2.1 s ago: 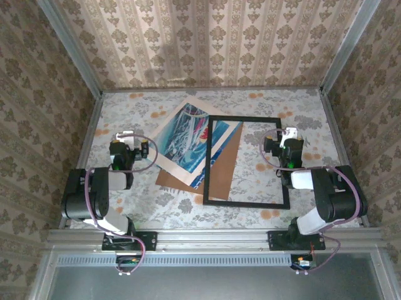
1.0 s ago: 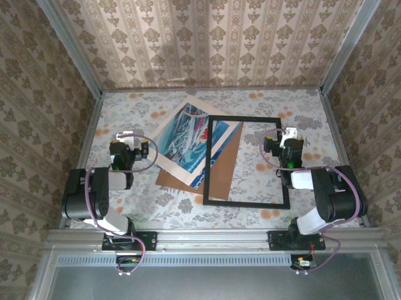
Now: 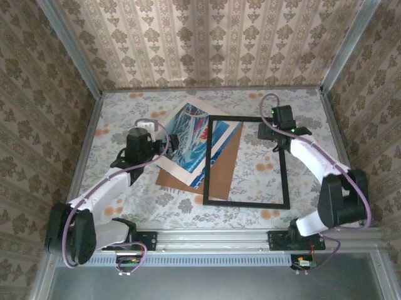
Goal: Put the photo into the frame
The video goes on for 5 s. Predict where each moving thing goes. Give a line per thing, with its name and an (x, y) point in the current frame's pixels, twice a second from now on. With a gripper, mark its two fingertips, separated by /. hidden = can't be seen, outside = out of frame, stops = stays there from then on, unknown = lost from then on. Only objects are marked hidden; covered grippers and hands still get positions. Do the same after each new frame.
black picture frame: (246, 161) (246, 161) (253, 157) (264, 152) (270, 151) stops
cream mat border: (189, 137) (189, 137) (189, 137) (189, 137) (189, 137) (189, 137) (189, 137) (189, 137) (187, 139) (182, 141) (178, 144)
blue photo print: (191, 141) (191, 141) (191, 141) (191, 141) (191, 141) (191, 141) (191, 141) (191, 141) (190, 142) (186, 144) (183, 146)
clear plastic sheet: (189, 138) (189, 138) (189, 138) (189, 138) (189, 138) (189, 138) (189, 138) (189, 138) (187, 139) (183, 142) (179, 144)
robot's left gripper: (155, 138)/(175, 137) (163, 140)/(183, 140) (164, 141)/(183, 141) (163, 141)/(183, 141) (164, 139)/(184, 139) (152, 124)/(171, 121) (148, 117)/(166, 115) (149, 119)/(166, 117) (144, 136)/(161, 132) (134, 160)/(152, 152) (136, 139)/(154, 132)
robot's right gripper: (264, 130)/(284, 132) (276, 147)/(287, 147) (279, 147)/(284, 148) (299, 145)/(302, 145) (318, 145)/(321, 146) (308, 149)/(315, 151) (268, 131)/(286, 131) (201, 144)/(218, 144) (193, 143)/(209, 145) (176, 150)/(190, 149) (205, 144)/(221, 144)

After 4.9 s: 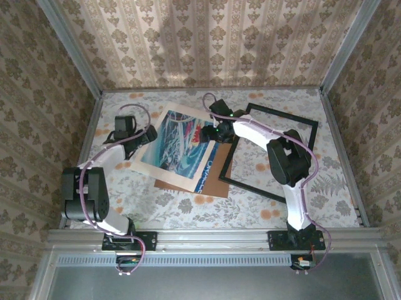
black picture frame: (272, 152) (271, 152) (271, 152) (271, 152) (271, 152) (272, 153) (278, 156) (282, 157) stops
cream mat border: (179, 144) (178, 144) (178, 144) (170, 147) (167, 148) (167, 148) (167, 148) (167, 149) (168, 154) stops
blue photo print: (184, 146) (183, 146) (183, 146) (175, 148) (172, 149) (172, 149) (172, 149) (172, 150) (173, 154) stops
brown backing board: (199, 152) (197, 152) (197, 152) (197, 152) (197, 152) (197, 152) (197, 152) (195, 153) (181, 155) (172, 156) (172, 156)
clear plastic sheet: (179, 144) (179, 144) (179, 144) (171, 147) (168, 148) (168, 148) (168, 148) (168, 149) (169, 154) stops
robot's left gripper: (134, 140)/(152, 132) (132, 134)/(149, 126) (144, 127)/(159, 122) (135, 141)/(148, 134) (134, 142)/(147, 134) (134, 141)/(147, 134) (134, 141)/(147, 134) (134, 142)/(147, 134) (129, 149)/(139, 140) (131, 154)/(142, 144) (137, 140)/(149, 133)
robot's right gripper: (203, 140)/(219, 141) (200, 149)/(217, 150) (201, 145)/(218, 148) (190, 143)/(205, 146) (199, 142)/(216, 144) (213, 135)/(230, 136) (220, 145)/(237, 146) (216, 147)/(232, 148) (190, 145)/(205, 147) (201, 143)/(216, 146) (201, 138)/(212, 144)

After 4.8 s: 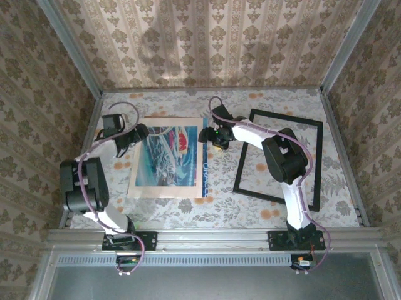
clear plastic sheet: (169, 157) (169, 157) (170, 157) (170, 156) (171, 155) (172, 155) (172, 155) (172, 155) (172, 155) (172, 154) (180, 145)
robot's left gripper: (132, 139)/(146, 131) (139, 143)/(151, 136) (139, 143)/(151, 136) (140, 143)/(151, 136) (141, 141)/(152, 135) (141, 141)/(152, 135) (141, 141)/(153, 134) (142, 141)/(153, 134) (142, 141)/(153, 134) (142, 140)/(153, 134) (138, 127)/(151, 120)
robot's right gripper: (201, 141)/(215, 146) (196, 135)/(206, 141) (200, 135)/(210, 140) (203, 137)/(213, 142) (200, 134)/(209, 139) (200, 132)/(208, 137) (200, 133)/(209, 137) (200, 133)/(209, 136) (199, 133)/(204, 135) (200, 134)/(200, 134) (204, 118)/(204, 118)

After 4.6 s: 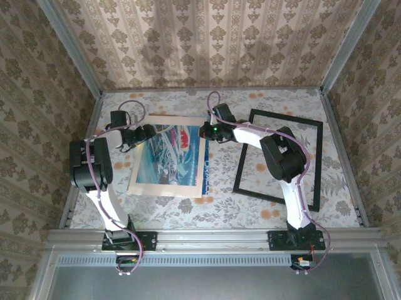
clear plastic sheet: (172, 154) (182, 142) (192, 130) (198, 122) (203, 115) (207, 107) (209, 103) (209, 99) (210, 97) (211, 95) (213, 94)
robot's left gripper: (142, 140)/(154, 133) (139, 122)/(151, 116) (150, 116)/(161, 115) (161, 108)/(174, 111) (165, 93)/(176, 101) (173, 90)/(181, 99) (175, 91)/(181, 98) (173, 84)/(181, 93) (177, 84)/(182, 92) (179, 86)/(182, 91) (178, 89)/(178, 89)
robot's right gripper: (200, 134)/(200, 134) (207, 113)/(207, 113) (216, 108)/(216, 108) (224, 106)/(224, 106) (233, 99)/(233, 99) (236, 94)/(236, 94) (241, 87)/(241, 87) (239, 87)/(239, 87) (238, 83)/(238, 83) (242, 74)/(242, 74) (241, 77)/(244, 77)

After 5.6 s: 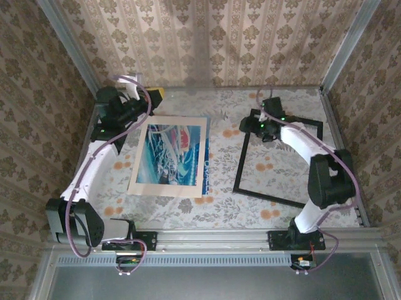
black picture frame: (282, 157) (282, 157) (254, 160) (247, 160) (242, 159) stops
cream mat border: (170, 156) (170, 156) (170, 156) (167, 155) (165, 154) (165, 154) (165, 154) (165, 154) (164, 157) (160, 166) (160, 166)
clear plastic sheet: (180, 95) (168, 100) (164, 99) (172, 98) (191, 96) (209, 93) (201, 89) (202, 106) (207, 142) (217, 157) (221, 157)
robot's left gripper: (162, 90)/(163, 90) (160, 92)/(160, 92) (154, 91)/(155, 91) (153, 93)/(153, 93) (185, 99)/(185, 99) (178, 104)/(178, 104) (167, 94)/(167, 94) (167, 95)/(168, 96) (150, 122)/(166, 121) (152, 130)/(168, 129) (159, 132)/(175, 132)
robot's right gripper: (243, 128)/(258, 133) (232, 146)/(246, 150) (208, 154)/(220, 156) (199, 148)/(212, 149) (226, 106)/(241, 103) (235, 103)/(243, 93) (238, 101)/(239, 97) (240, 98)/(240, 98) (240, 137)/(240, 137) (252, 151)/(252, 151) (255, 150)/(255, 150)

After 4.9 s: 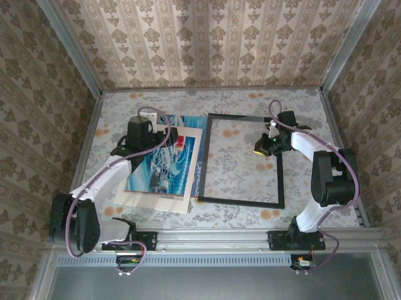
clear plastic sheet: (221, 157) (222, 157) (224, 157) (226, 158) (227, 158) (228, 158) stops
robot's right gripper: (255, 151)/(255, 151) (256, 150)/(256, 150) (259, 151)/(259, 151) (260, 151)/(260, 151) (262, 152)/(262, 152) (263, 152)/(263, 152) (265, 153)/(265, 153) stops

